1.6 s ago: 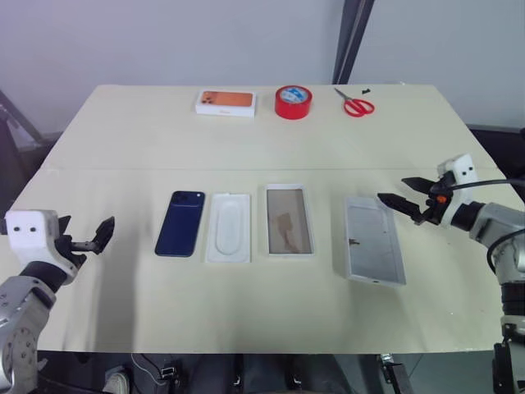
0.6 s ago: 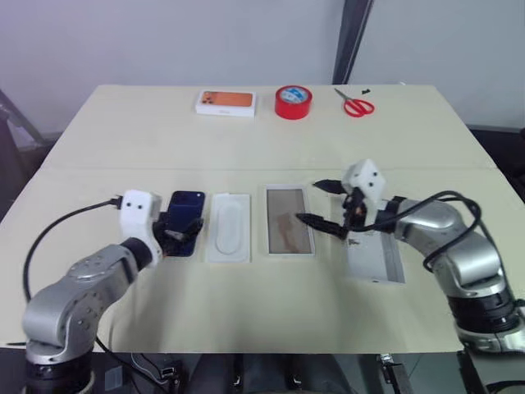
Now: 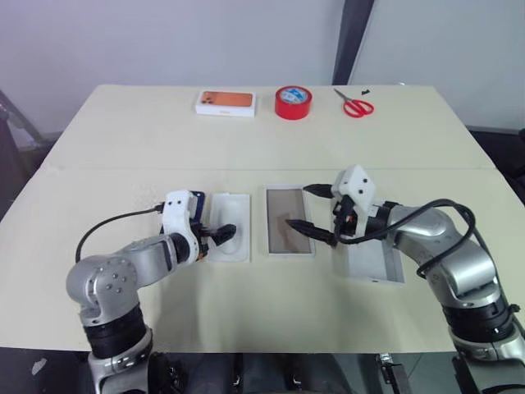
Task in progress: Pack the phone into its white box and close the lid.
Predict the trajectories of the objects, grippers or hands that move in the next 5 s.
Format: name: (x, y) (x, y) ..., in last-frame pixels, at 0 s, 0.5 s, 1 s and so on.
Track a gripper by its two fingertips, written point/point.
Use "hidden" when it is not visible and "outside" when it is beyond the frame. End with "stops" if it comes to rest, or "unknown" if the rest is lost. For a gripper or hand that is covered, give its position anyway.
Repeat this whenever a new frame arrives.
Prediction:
white insert tray: (229, 227) (224, 214) (226, 194) (247, 204) (269, 214) (286, 222) (288, 221) (290, 220) (291, 220) (291, 217) (293, 215)
left gripper: (235, 227)/(209, 232) (219, 214)/(209, 223) (210, 195)/(212, 208) (225, 195)/(216, 210) (240, 195)/(221, 213) (240, 198)/(213, 218) (238, 218)/(213, 222) (236, 237)/(213, 226) (235, 244)/(213, 227) stops
right gripper: (285, 221)/(303, 189) (286, 222)/(304, 189) (291, 220)/(308, 187) (295, 214)/(308, 193) (299, 208)/(307, 198) (295, 205)/(299, 204) (288, 205)/(292, 203) (282, 205)/(285, 202) (281, 207)/(284, 204) (282, 205)/(285, 202) (284, 215)/(288, 212)

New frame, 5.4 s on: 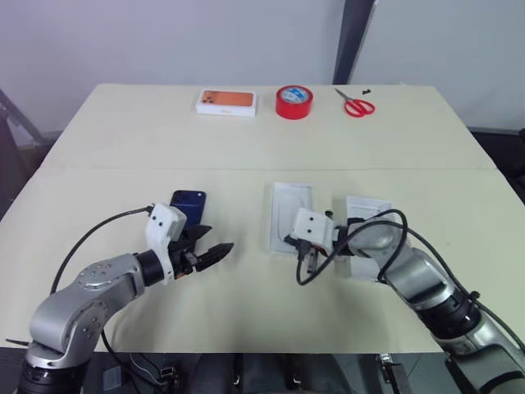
dark blue phone: (180, 223) (180, 223) (180, 223) (180, 223) (180, 223) (180, 223) (180, 223) (192, 223) (197, 222) stops
white insert tray: (292, 218) (290, 223) (290, 223) (283, 224) (271, 224) (264, 224) stops
white box base: (292, 219) (290, 224) (290, 224) (283, 224) (271, 225) (265, 225) stops
left gripper: (234, 244)/(212, 227) (228, 250)/(208, 232) (227, 259)/(207, 237) (226, 273)/(207, 246) (217, 274)/(199, 249) (187, 248)/(163, 227) (167, 212)/(153, 224) (196, 217)/(177, 228) (206, 212)/(188, 226) (204, 213)/(190, 225) (199, 218)/(190, 226)
right gripper: (284, 240)/(287, 237) (285, 259)/(288, 243) (290, 276)/(291, 245) (282, 275)/(284, 252) (269, 259)/(272, 255) (243, 234)/(249, 209) (211, 218)/(214, 215) (206, 233)/(209, 229) (209, 236)/(212, 231) (212, 235)/(215, 231) (215, 235)/(218, 231)

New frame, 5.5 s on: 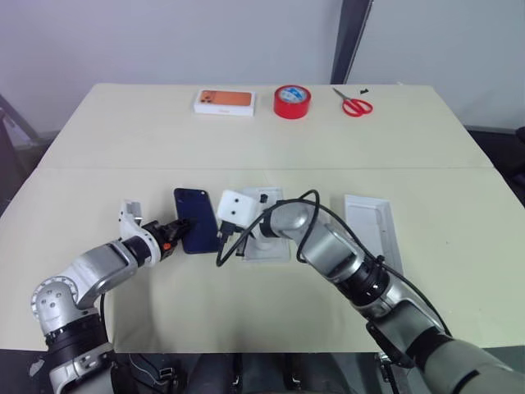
dark blue phone: (197, 221) (206, 204) (266, 224) (266, 222) (266, 223) (267, 224) (273, 225) (285, 227) (308, 239) (332, 250) (331, 250)
white box base: (265, 225) (267, 225) (267, 225) (267, 225) (267, 225) (267, 225) (273, 226) (285, 229) (309, 240) (333, 251) (331, 250)
white box lid with blue phone picture: (373, 240) (373, 240) (373, 240) (373, 240) (373, 240) (373, 240) (376, 241) (383, 242) (391, 244) (399, 246) (397, 245)
left gripper: (194, 222)/(190, 227) (202, 205)/(199, 211) (260, 224)/(255, 230) (270, 208)/(250, 231) (272, 214)/(256, 225) (249, 215)/(243, 219) (229, 216)/(225, 220) (262, 232)/(259, 236) (285, 240)/(281, 243) (307, 249)/(304, 251) (281, 231)/(276, 234)
right gripper: (218, 235)/(221, 231) (240, 204)/(244, 201) (290, 206)/(294, 204) (291, 206)/(295, 204) (291, 207)/(295, 204) (292, 211)/(295, 208) (297, 219)/(300, 216) (302, 229)/(304, 226) (329, 237)/(332, 234) (357, 245)/(359, 241) (361, 244)/(377, 231)

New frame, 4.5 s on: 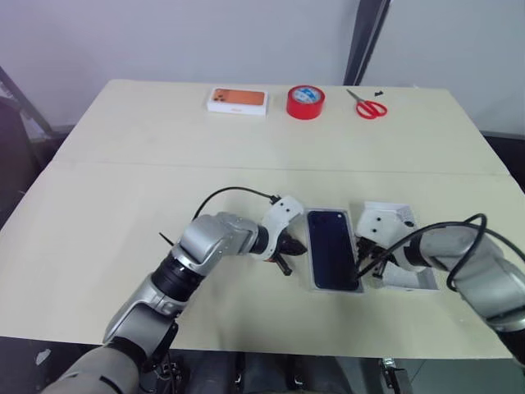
white box lid with blue phone picture: (399, 246) (397, 245) (402, 242) (335, 188) (301, 216) (295, 237) (308, 245) (313, 247) (315, 247) (315, 247) (321, 247)
left gripper: (307, 249)/(304, 251) (281, 231)/(276, 234) (281, 254)/(278, 257) (242, 208)/(239, 211) (257, 214)/(253, 217) (291, 229)/(288, 232) (294, 213)/(290, 217) (278, 245)/(275, 247) (305, 242)/(301, 245) (272, 237)/(269, 240) (284, 244)/(281, 246)
right gripper: (357, 245)/(359, 241) (361, 244)/(377, 231) (376, 253)/(373, 245) (324, 192)/(332, 195) (307, 204)/(314, 208) (317, 208)/(324, 213) (353, 233)/(349, 222) (343, 244)/(345, 239) (348, 242)/(349, 238) (349, 243)/(350, 239) (352, 244)/(353, 240)

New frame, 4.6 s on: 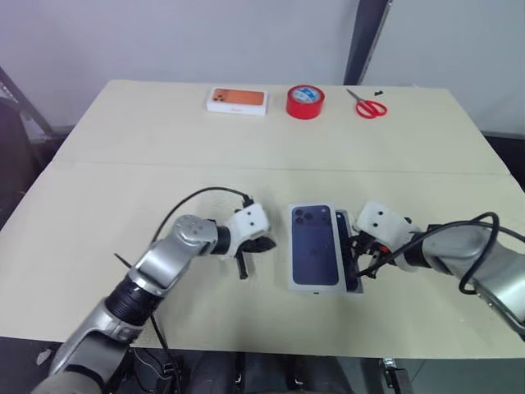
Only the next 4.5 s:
white box lid with blue phone picture: (316, 247) (322, 246) (328, 246) (333, 246) stops
left gripper: (276, 244)/(273, 246) (286, 244)/(283, 246) (296, 244)/(293, 246) (305, 244)/(301, 246) (306, 244)/(302, 246) (306, 242)/(303, 245) (307, 239)/(304, 242) (313, 228)/(310, 231) (319, 218)/(315, 221) (323, 222)/(319, 224)
right gripper: (349, 243)/(350, 239) (352, 245)/(354, 241) (356, 246)/(358, 242) (360, 248)/(361, 244) (361, 248)/(362, 244) (361, 248)/(363, 244) (360, 251)/(361, 247) (353, 265)/(356, 261) (347, 278)/(351, 276) (349, 284)/(354, 282)

